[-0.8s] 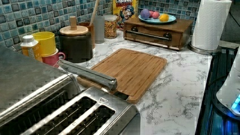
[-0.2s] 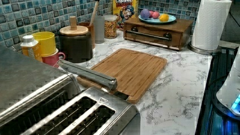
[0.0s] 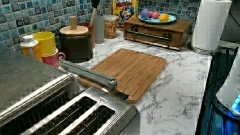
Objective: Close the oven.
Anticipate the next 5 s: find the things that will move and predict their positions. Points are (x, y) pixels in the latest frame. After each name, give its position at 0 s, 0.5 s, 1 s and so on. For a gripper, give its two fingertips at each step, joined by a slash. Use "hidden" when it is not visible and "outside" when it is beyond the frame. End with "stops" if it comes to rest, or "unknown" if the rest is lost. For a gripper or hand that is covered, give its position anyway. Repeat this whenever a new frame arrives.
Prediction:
glass oven door with metal handle: (82, 78) (82, 78) (82, 78) (82, 78) (82, 78) (82, 78) (82, 78) (82, 78) (82, 78) (80, 76) (79, 74)
black robot gripper: (94, 7)/(96, 8) (105, 31)/(107, 32) (107, 43)/(109, 44) (98, 50)/(101, 52) (96, 69)/(98, 70) (90, 71)/(92, 72) (93, 74)/(95, 75) (93, 75)/(95, 76) (92, 73)/(94, 74) (90, 69)/(92, 70) (89, 67)/(91, 68)

